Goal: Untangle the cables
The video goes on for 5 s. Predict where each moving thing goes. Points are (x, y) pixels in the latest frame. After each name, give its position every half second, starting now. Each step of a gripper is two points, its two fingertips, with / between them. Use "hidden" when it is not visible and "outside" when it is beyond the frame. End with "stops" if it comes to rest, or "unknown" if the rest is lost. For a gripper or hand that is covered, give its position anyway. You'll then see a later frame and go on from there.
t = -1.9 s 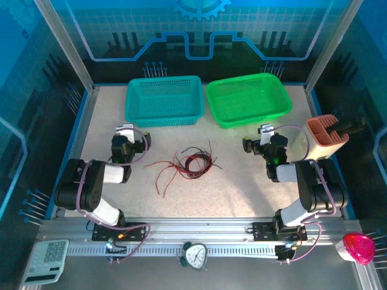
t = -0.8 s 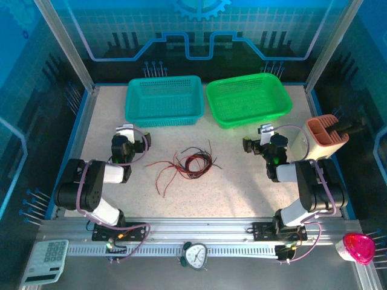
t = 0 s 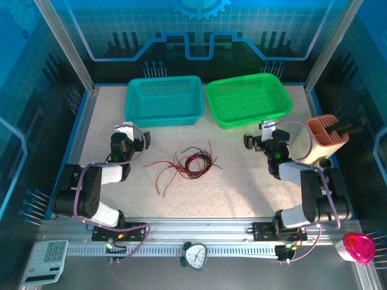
tangle of red and black cables: (193, 164) (193, 164) (193, 164) (193, 164) (193, 164) (193, 163) (194, 160) (194, 157) stops
red cable: (180, 170) (180, 170) (180, 170) (180, 170) (180, 170) (181, 167) (183, 161) (186, 155) (192, 146) (198, 126) (203, 102)
black cable: (200, 164) (200, 164) (200, 164) (200, 164) (200, 164) (200, 162) (200, 160) (201, 157) (201, 154) stops
red cable: (181, 172) (181, 172) (181, 172) (181, 172) (181, 172) (182, 170) (183, 167) (184, 163) (184, 160) stops
robot's left gripper: (124, 132)/(145, 132) (112, 111)/(133, 105) (140, 134)/(158, 126) (152, 137)/(170, 131) (155, 135)/(173, 128) (154, 145)/(173, 138) (154, 145)/(172, 137) (154, 145)/(171, 137) (154, 146)/(171, 137) (153, 141)/(170, 132) (152, 138)/(170, 130)
robot's right gripper: (248, 134)/(268, 130) (252, 109)/(271, 113) (213, 130)/(229, 133) (209, 111)/(225, 115) (206, 140)/(216, 140) (191, 164)/(200, 158) (186, 163)/(193, 159) (194, 150)/(194, 150) (204, 127)/(205, 126) (210, 115)/(210, 115) (227, 83)/(227, 83)

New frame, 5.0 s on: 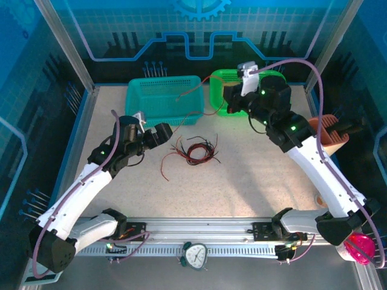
tangle of red and black cables: (195, 154) (195, 154) (195, 154) (195, 154) (195, 154) (195, 154) (195, 154) (195, 154) (195, 153) (199, 139) (204, 156)
red cable: (203, 102) (228, 74) (236, 76) (240, 92) (242, 97) stops
black cable: (201, 153) (201, 153) (201, 153) (201, 153) (201, 153) (201, 153) (201, 153) (201, 153) (201, 152) (201, 129) (202, 132)
red cable: (184, 159) (184, 159) (184, 159) (184, 159) (184, 159) (184, 159) (184, 159) (184, 159) (185, 158) (201, 149) (213, 167)
robot's left gripper: (152, 138)/(170, 130) (153, 136)/(170, 127) (156, 135)/(174, 126) (159, 133)/(176, 125) (160, 133)/(176, 124) (157, 135)/(174, 127) (156, 151)/(173, 144) (162, 152)/(180, 146) (163, 151)/(181, 144) (163, 147)/(181, 141) (163, 141)/(181, 136)
robot's right gripper: (224, 86)/(224, 86) (250, 53)/(250, 53) (248, 53)/(248, 53) (252, 82)/(253, 82) (251, 94)/(262, 96) (239, 77)/(253, 79) (220, 152)/(232, 154) (215, 152)/(223, 154) (214, 149)/(214, 149) (208, 105)/(208, 105) (206, 91)/(206, 91)

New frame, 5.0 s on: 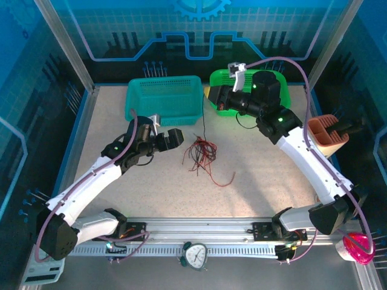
black cable: (203, 133) (197, 125) (202, 115) (212, 101) (209, 106) (207, 111) (203, 109) (194, 83) (181, 67) (166, 57) (166, 77)
red cable: (213, 167) (210, 162) (216, 158) (223, 158) stops
robot's left gripper: (163, 141)/(181, 136) (171, 125)/(186, 123) (177, 114)/(190, 113) (188, 105)/(201, 106) (194, 95)/(208, 98) (200, 94)/(208, 97) (204, 94)/(204, 94) (196, 62)/(196, 62) (187, 41)/(187, 41) (175, 30)/(176, 30) (180, 64)/(180, 64)
robot's right gripper: (206, 90)/(206, 90) (203, 79)/(204, 79) (211, 58)/(211, 58) (217, 38)/(217, 38) (208, 64)/(208, 64) (208, 63)/(209, 62) (211, 69)/(211, 69) (224, 87)/(230, 88) (229, 113)/(237, 114) (231, 127)/(239, 128) (231, 131)/(241, 131)

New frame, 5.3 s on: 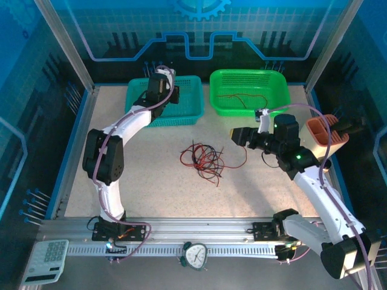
black cable: (166, 88) (165, 92) (164, 97) (166, 103) stops
robot's left gripper: (174, 88)/(174, 88) (166, 85)/(166, 85) (164, 103)/(170, 104) (161, 101)/(173, 104) (159, 105)/(175, 102) (161, 145)/(178, 142) (161, 148)/(178, 144) (162, 148)/(179, 144) (164, 147)/(181, 144) stops
robot's right gripper: (231, 131)/(241, 131) (230, 135)/(240, 135) (231, 136)/(241, 136) (231, 136)/(240, 136) (216, 152)/(227, 151) (211, 159)/(220, 158) (213, 158)/(220, 158) (223, 157)/(230, 157) (242, 145)/(250, 145) (244, 158)/(251, 158) (245, 159)/(245, 159)

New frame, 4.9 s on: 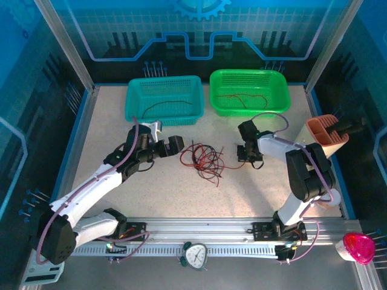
red cable: (223, 159) (218, 145) (213, 131) (211, 118) (209, 107) (209, 101) (211, 99) (212, 91) (215, 82) (218, 74) (229, 64)
robot's left gripper: (166, 145)/(183, 142) (167, 139)/(184, 135) (179, 109)/(190, 103) (193, 97)/(203, 94) (196, 111)/(205, 114) (212, 105)/(217, 108) (211, 99)/(218, 103) (197, 85)/(209, 94) (201, 82)/(213, 92) (205, 84)/(219, 93) (189, 88)/(206, 94)
robot's right gripper: (245, 159)/(247, 159) (238, 137)/(239, 137) (219, 109)/(220, 109) (217, 95)/(217, 95) (212, 81)/(212, 81) (211, 74)/(211, 74) (212, 73)/(212, 73) (218, 56)/(219, 56) (214, 55)/(214, 55) (224, 45)/(224, 45) (245, 18)/(246, 18)

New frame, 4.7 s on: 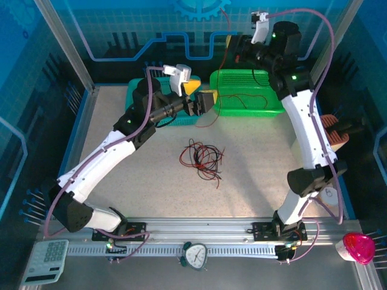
red cable: (243, 99) (243, 99) (243, 99) (245, 99) (251, 97) stops
red cable: (219, 70) (238, 58) (244, 71) (246, 91) (252, 97) (255, 97) stops
robot's left gripper: (200, 83)/(216, 92) (182, 85)/(200, 91) (178, 86)/(195, 90) (178, 90)/(194, 93) (177, 92)/(193, 94) (176, 97)/(193, 99) (168, 129)/(186, 128) (170, 141)/(188, 139) (173, 141)/(192, 140) stops
robot's right gripper: (228, 39)/(228, 39) (254, 15)/(255, 15) (246, 48)/(247, 48) (238, 93)/(238, 93) (242, 105)/(244, 106) (240, 84)/(249, 87) (222, 121)/(231, 122) (224, 145)/(232, 146) (222, 148)/(229, 149) (222, 148)/(227, 149) (223, 146)/(223, 146)

